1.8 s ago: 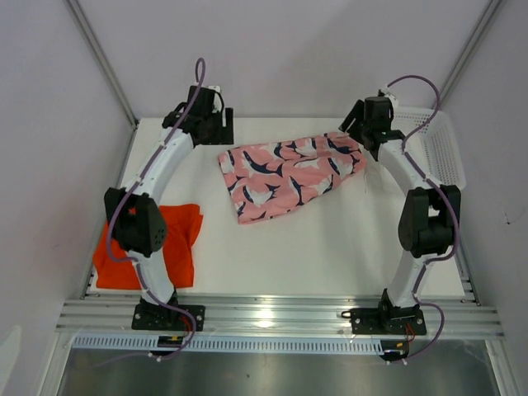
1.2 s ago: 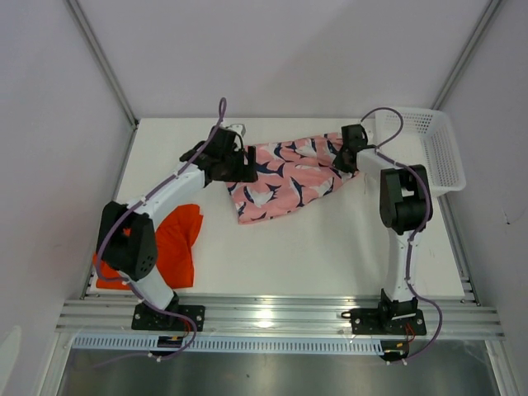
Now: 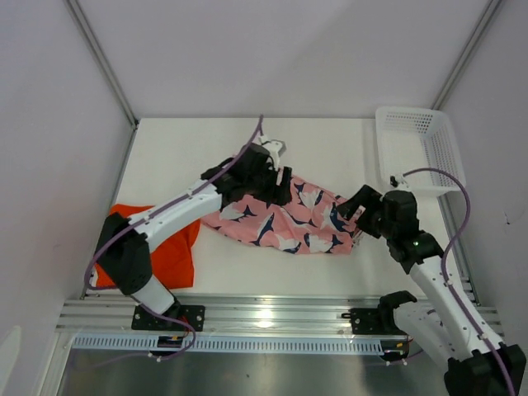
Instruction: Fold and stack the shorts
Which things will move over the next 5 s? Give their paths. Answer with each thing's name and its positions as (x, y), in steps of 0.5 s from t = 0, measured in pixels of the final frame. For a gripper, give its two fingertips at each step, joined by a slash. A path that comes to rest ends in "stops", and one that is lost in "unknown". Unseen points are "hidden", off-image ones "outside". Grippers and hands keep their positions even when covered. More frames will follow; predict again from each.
pink shark-print shorts: (273, 211) (273, 211) (273, 211) (273, 211) (273, 211) (279, 211) (285, 211) (291, 210) (295, 207) (292, 205) (290, 205)
robot's left gripper: (271, 192)/(291, 199) (318, 210)/(327, 215) (322, 223)/(327, 225) (325, 232)/(329, 234) (326, 231)/(329, 233) (328, 229)/(330, 230) (310, 211)/(314, 212) (305, 210)/(305, 210) (305, 222)/(305, 222) (315, 227)/(315, 227) (280, 199)/(287, 198)
robot's right gripper: (337, 208)/(356, 220) (352, 224)/(368, 241) (353, 218)/(367, 233) (345, 217)/(358, 232) (343, 218)/(353, 231) (341, 223)/(344, 228) (355, 214)/(356, 214) (357, 211)/(358, 211) (356, 193)/(356, 193) (336, 186)/(337, 186) (341, 183)/(341, 183)

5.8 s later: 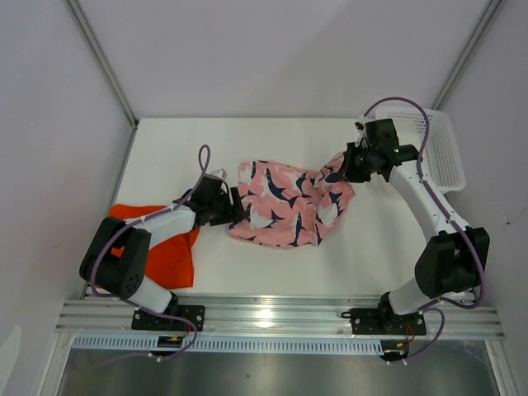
pink shark-print shorts: (290, 204) (290, 204) (291, 210) (291, 215) (291, 219) (290, 219) (288, 219) stops
robot's left gripper: (229, 220)/(246, 216) (240, 222)/(245, 221) (261, 233)/(262, 233) (269, 239)/(270, 238) (266, 240)/(266, 240) (264, 241)/(264, 241) (262, 243)/(262, 243) (259, 243)/(259, 243) (251, 245)/(258, 244) (240, 227)/(255, 224) (248, 214)/(266, 210)
robot's right gripper: (337, 179)/(338, 179) (335, 177)/(335, 178) (330, 177)/(330, 177) (308, 187)/(309, 187) (284, 211)/(284, 210) (279, 213)/(280, 213) (277, 210)/(277, 210) (270, 216)/(272, 215) (259, 224)/(280, 219) (275, 212)/(288, 213) (268, 228)/(285, 225)

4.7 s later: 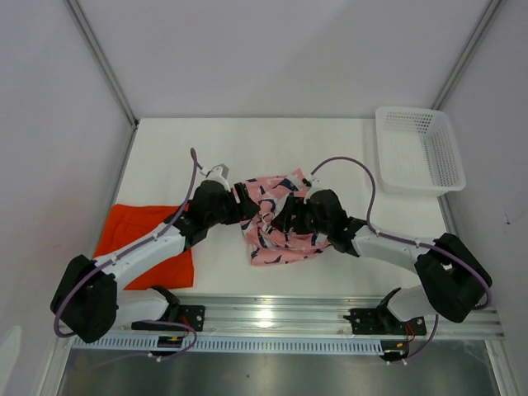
robot's left gripper: (242, 212)/(259, 208) (246, 216)/(264, 212) (250, 218)/(267, 214) (259, 210)/(264, 209) (245, 199)/(262, 194) (227, 222)/(241, 215) (235, 229)/(247, 225) (247, 234)/(253, 232) (252, 233)/(256, 232) stops
robot's right gripper: (272, 222)/(289, 222) (265, 234)/(282, 227) (264, 237)/(273, 232) (267, 234)/(267, 234) (266, 222)/(266, 222) (268, 213)/(268, 213) (270, 208)/(270, 208) (269, 208)/(269, 208) (264, 200)/(264, 200) (257, 222)/(257, 222) (252, 227)/(263, 222)

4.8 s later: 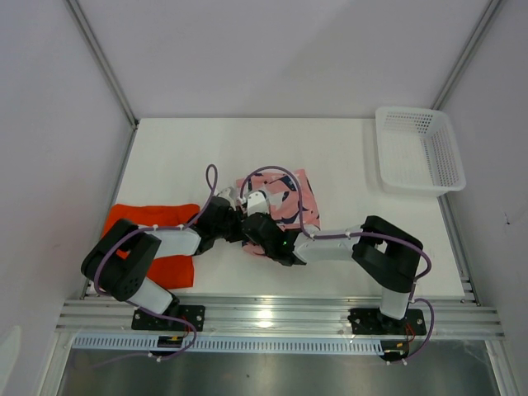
robot's left gripper: (252, 233)/(256, 232) (248, 236)/(259, 233) (230, 230)/(250, 225) (238, 210)/(258, 206) (243, 201)/(263, 198) (243, 217)/(264, 218) (236, 227)/(257, 227) (235, 230)/(256, 231) (225, 229)/(247, 228) (223, 247)/(247, 244) (234, 239)/(257, 234)
robot's right gripper: (251, 227)/(259, 223) (258, 222)/(269, 218) (267, 221)/(267, 221) (256, 240)/(256, 240) (268, 204)/(268, 204) (294, 183)/(309, 185) (292, 188)/(294, 189) (315, 192)/(318, 193) (301, 235)/(324, 241) (306, 198)/(329, 199) (296, 209)/(316, 207)

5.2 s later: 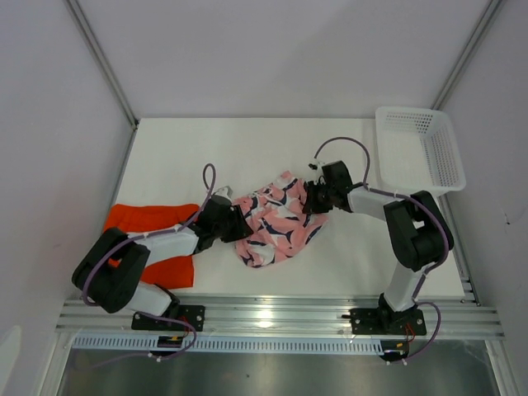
pink shark-print shorts: (277, 219) (277, 220) (279, 219) (279, 219) (279, 219) (279, 219) (279, 219) (279, 219) (279, 220) (275, 222) (250, 220)
robot's left gripper: (242, 233)/(252, 231) (243, 212)/(260, 210) (241, 204)/(260, 203) (274, 246)/(284, 245) (270, 251)/(278, 248) (262, 231)/(276, 228) (223, 216)/(247, 213) (220, 219)/(244, 215) (230, 211)/(252, 207) (247, 214)/(247, 214) (228, 199)/(228, 199)
robot's right gripper: (304, 211)/(305, 211) (300, 226)/(315, 227) (299, 210)/(304, 210) (289, 243)/(289, 243) (292, 246)/(292, 246) (290, 222)/(298, 224) (312, 213)/(334, 218) (314, 218)/(337, 224) (304, 214)/(320, 218) (307, 222)/(307, 222) (281, 211)/(281, 211)

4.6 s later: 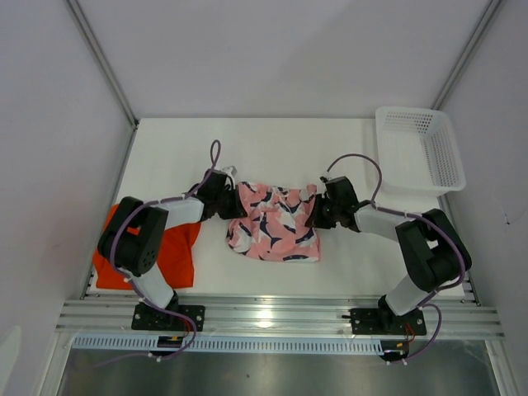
pink shark-print shorts: (274, 223) (236, 221) (175, 225) (151, 240) (149, 241) (150, 243) (151, 244) stops
robot's left gripper: (247, 215)/(247, 215) (217, 193)/(217, 193) (141, 210)/(141, 210) (101, 224)/(101, 224) (105, 231)/(105, 231) (98, 240)/(115, 225) (88, 237)/(113, 215) (94, 222)/(119, 201) (104, 201)/(129, 180) (107, 197)/(132, 176) (108, 192)/(134, 173)
robot's right gripper: (306, 224)/(306, 224) (269, 207)/(269, 207) (207, 229)/(207, 229) (174, 244)/(174, 244) (172, 240)/(172, 240) (173, 238)/(173, 238) (171, 245)/(175, 244) (189, 234)/(208, 231) (163, 224)/(170, 222) (164, 239)/(171, 240) (153, 212)/(163, 213)

